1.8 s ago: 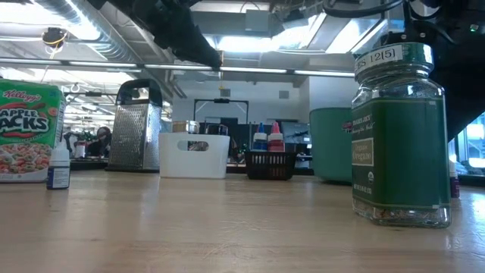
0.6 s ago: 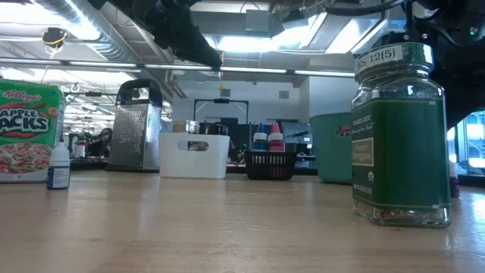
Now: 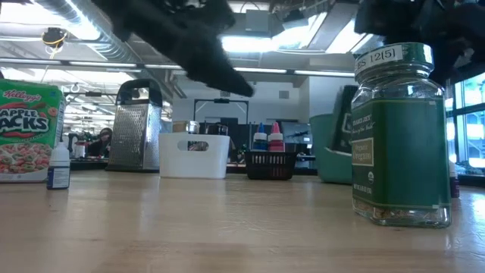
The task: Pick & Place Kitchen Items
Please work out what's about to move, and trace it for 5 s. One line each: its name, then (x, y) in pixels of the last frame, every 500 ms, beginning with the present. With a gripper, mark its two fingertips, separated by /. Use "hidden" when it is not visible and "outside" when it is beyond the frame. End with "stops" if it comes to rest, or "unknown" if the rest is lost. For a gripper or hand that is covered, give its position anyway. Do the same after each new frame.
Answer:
green black pepper tin: (352, 121) (336, 113) (332, 111) (323, 106) (318, 105) (310, 104) (302, 99) (301, 99) (300, 99) (297, 102) (291, 101)
robot's left gripper: (254, 94)/(254, 93) (296, 82)/(297, 81) (299, 77)/(300, 73) (302, 69)/(304, 68) (302, 72)/(305, 71) (300, 74)/(305, 73) (298, 84)/(304, 84) (301, 81)/(304, 79) (301, 82)/(303, 81) (297, 88)/(300, 87) (295, 90)/(299, 90)
robot's right gripper: (381, 112)/(369, 112) (364, 104)/(353, 104) (359, 101)/(348, 102) (343, 98)/(335, 98) (339, 98)/(331, 98) (330, 96)/(324, 96) (324, 92)/(318, 93) (322, 91)/(315, 92) (322, 91)/(315, 93) (331, 103)/(324, 101) (338, 98)/(337, 89)

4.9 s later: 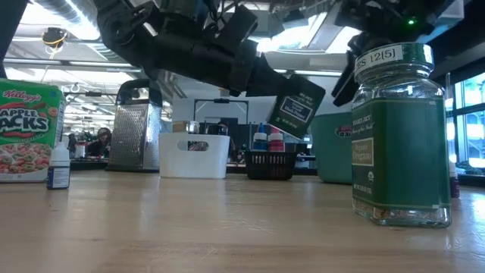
green black pepper tin: (296, 106) (271, 81) (247, 70) (224, 81) (201, 92) (187, 99) (186, 99) (181, 100) (177, 102) (187, 117) (194, 124)
robot's left gripper: (295, 91)/(299, 90) (283, 76)/(287, 75) (232, 53)/(235, 52) (206, 70)/(208, 68) (192, 82)/(193, 80) (188, 86)/(188, 84) (187, 88)/(186, 86) (178, 94)/(177, 92) (177, 92)/(176, 90) (184, 105)/(183, 103) (195, 115)/(194, 113)
robot's right gripper: (335, 100)/(334, 91) (352, 93)/(352, 83) (360, 93)/(358, 83) (359, 93)/(357, 82) (359, 92)/(357, 82) (359, 92)/(357, 82) (362, 105)/(359, 93) (362, 112)/(360, 100) (352, 108)/(352, 97) (348, 105)/(348, 95) (349, 106)/(348, 95)

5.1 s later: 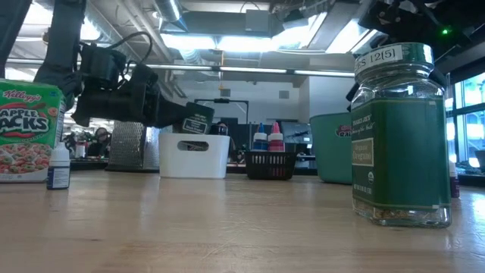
green black pepper tin: (195, 125) (199, 129) (198, 133) (197, 135) (195, 146) (193, 154) stops
robot's left gripper: (195, 115)/(194, 113) (200, 117)/(200, 115) (202, 121)/(202, 119) (202, 121)/(202, 119) (202, 122)/(202, 119) (204, 113)/(202, 108) (204, 103)/(200, 98) (202, 94)/(195, 87) (201, 89)/(192, 82) stops
robot's right gripper: (349, 106)/(348, 95) (349, 106)/(348, 95) (349, 107)/(348, 96) (350, 107)/(348, 96) (350, 107)/(348, 96) (350, 107)/(348, 96) (356, 107)/(347, 98) (391, 92)/(364, 96) (420, 86)/(385, 103) (465, 82)/(435, 108) (467, 117)/(447, 131)

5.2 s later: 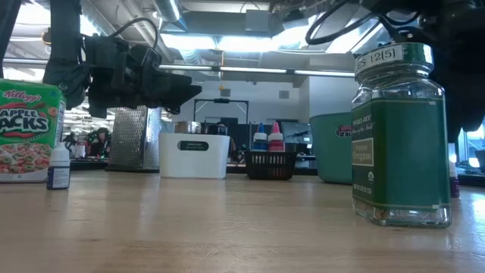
robot's right gripper: (474, 126)/(454, 138) (476, 125)/(454, 138) (469, 122)/(447, 137) (457, 133)/(438, 145) (463, 133)/(439, 144) (450, 81)/(429, 100) (463, 118)/(450, 130) (448, 129)/(437, 139) (442, 152)/(435, 159) (448, 155)/(443, 162) (450, 156)/(452, 164)

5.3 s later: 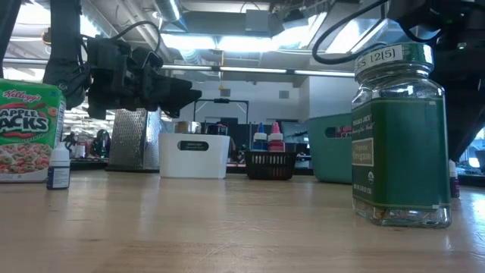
small purple dropper bottle: (450, 176) (450, 176) (450, 176) (450, 176) (451, 176) (451, 176) hidden hidden hidden (283, 135) (279, 146)
robot's right gripper: (444, 157)/(449, 164) (443, 167)/(449, 171) (442, 167)/(448, 171) (448, 180)/(452, 182) (450, 181)/(452, 182) (449, 181)/(449, 181) (432, 143)/(431, 145) (361, 76)/(359, 82) (306, 102)/(306, 104) (283, 122)/(284, 123) (279, 132)/(280, 132)

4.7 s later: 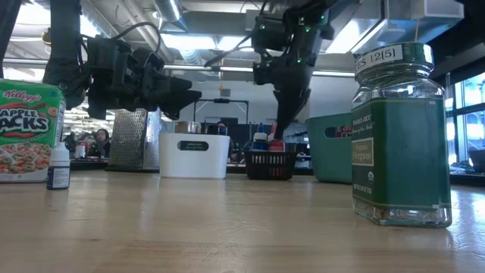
small purple dropper bottle: (279, 143) (278, 149) (277, 154) (275, 155) (274, 155) (273, 158) (272, 165) stops
robot's right gripper: (278, 128)/(279, 128) (279, 141)/(280, 141) (276, 145)/(277, 144) (273, 144)/(275, 144) (272, 144)/(274, 144) (272, 155)/(274, 154) (270, 158)/(272, 157) (272, 133)/(275, 134) (321, 39)/(313, 52) (363, 1)/(346, 25) (405, 15)/(390, 47)

